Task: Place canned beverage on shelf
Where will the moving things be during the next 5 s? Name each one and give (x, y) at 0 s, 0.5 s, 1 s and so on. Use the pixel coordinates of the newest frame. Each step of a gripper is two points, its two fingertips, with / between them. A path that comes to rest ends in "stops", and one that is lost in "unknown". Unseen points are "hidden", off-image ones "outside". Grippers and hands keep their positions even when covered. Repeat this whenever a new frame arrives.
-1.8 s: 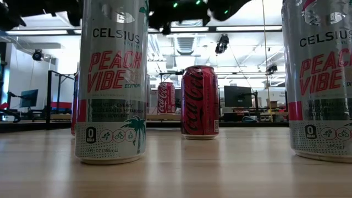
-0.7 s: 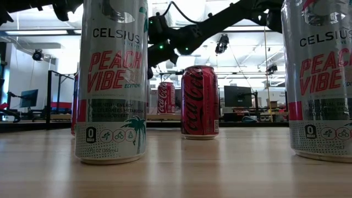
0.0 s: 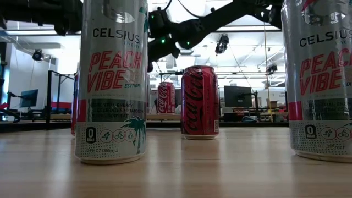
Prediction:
robot's left gripper: (98, 25)/(104, 16) (106, 31)/(112, 25) (112, 36)/(117, 31) (111, 39)/(117, 33) (114, 41)/(119, 37) (112, 41)/(118, 36) (107, 50)/(116, 48) (115, 71)/(125, 71) (116, 79)/(126, 79) (114, 78)/(125, 77) (113, 81)/(124, 81)
robot's right gripper: (109, 68)/(120, 70) (104, 52)/(113, 54) (100, 49)/(110, 51) (99, 45)/(108, 47) (98, 44)/(108, 46) (98, 44)/(111, 48) (125, 38)/(135, 41) (153, 30)/(159, 35) (163, 28)/(170, 34) (176, 22)/(182, 30) (176, 24)/(183, 32)

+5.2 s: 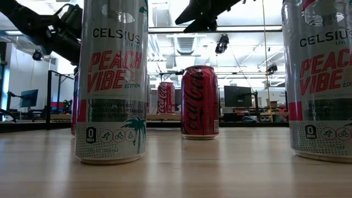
robot's left gripper: (113, 84)/(125, 84) (113, 81)/(125, 81) (119, 60)/(129, 57) (126, 62)/(127, 61) (126, 76)/(126, 76) (112, 81)/(112, 81) (107, 71)/(107, 71) (95, 82)/(95, 82) (94, 84)/(94, 84) (102, 80)/(102, 80) (105, 81)/(105, 81)

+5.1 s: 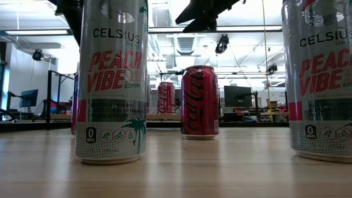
robot's left gripper: (104, 81)/(104, 81) (102, 80)/(102, 80) (102, 83)/(102, 83) (101, 82)/(101, 82) (102, 86)/(102, 86) (101, 86)/(101, 86) (108, 71)/(108, 71) (107, 79)/(107, 79) (105, 78)/(105, 78) (105, 79)/(105, 79) (121, 39)/(121, 39)

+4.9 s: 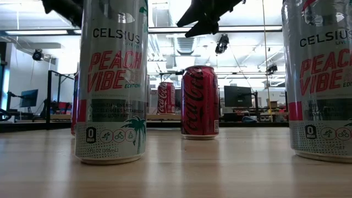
red Coca-Cola Zero can: (200, 102) (200, 102) (200, 102) (200, 102) (200, 102) (199, 102) (198, 102) (195, 93) (175, 78) (146, 63) (141, 73)
robot's left gripper: (119, 47)/(119, 47) (125, 20)/(125, 20) (129, 13)/(129, 13) (135, 14)/(135, 14) (139, 17)/(139, 17) (139, 17)/(139, 17) (139, 18)/(139, 18) (139, 18)/(139, 18) (130, 3)/(130, 3) outside outside
robot's right gripper: (178, 26)/(184, 36) (177, 13)/(179, 27) (196, 19)/(197, 38) (209, 23)/(212, 45) (221, 49)/(215, 59) (216, 81)/(210, 85) (201, 85)/(198, 89) (197, 83)/(196, 86) (171, 27)/(172, 38) (143, 32)/(147, 37) (138, 60)/(144, 63)

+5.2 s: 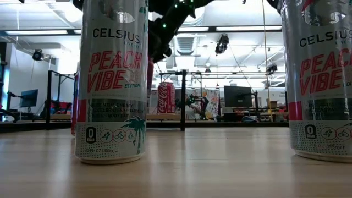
red Coca-Cola Zero can: (141, 78) (146, 86) (148, 92) stops
robot's left gripper: outside outside outside outside outside outside outside (140, 19)/(140, 19) (149, 54)/(149, 54) (149, 71)/(149, 71) (139, 74)/(139, 74)
robot's right gripper: (138, 65)/(145, 67) (142, 76)/(149, 77) (142, 79)/(149, 80) (142, 83)/(149, 83) (142, 83)/(149, 83) (140, 81)/(147, 81) (144, 56)/(151, 58) (170, 27)/(174, 33) (187, 32)/(190, 38) (197, 29)/(199, 35) (197, 32)/(199, 38)

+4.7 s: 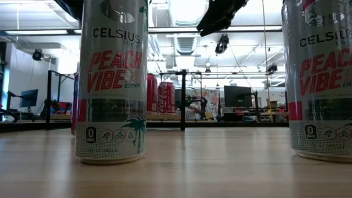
red Coca-Cola Zero can: (148, 94) (148, 94) (148, 94) (145, 94) (141, 93) stops
robot's left gripper: (146, 74)/(146, 74) (136, 71)/(136, 71) (149, 68)/(149, 68) (143, 76)/(143, 76) (139, 76)/(139, 76) (142, 67)/(142, 67) (145, 72)/(145, 72) (140, 77)/(140, 77) (133, 78)/(133, 78) (121, 78)/(121, 78) (108, 75)/(108, 75)

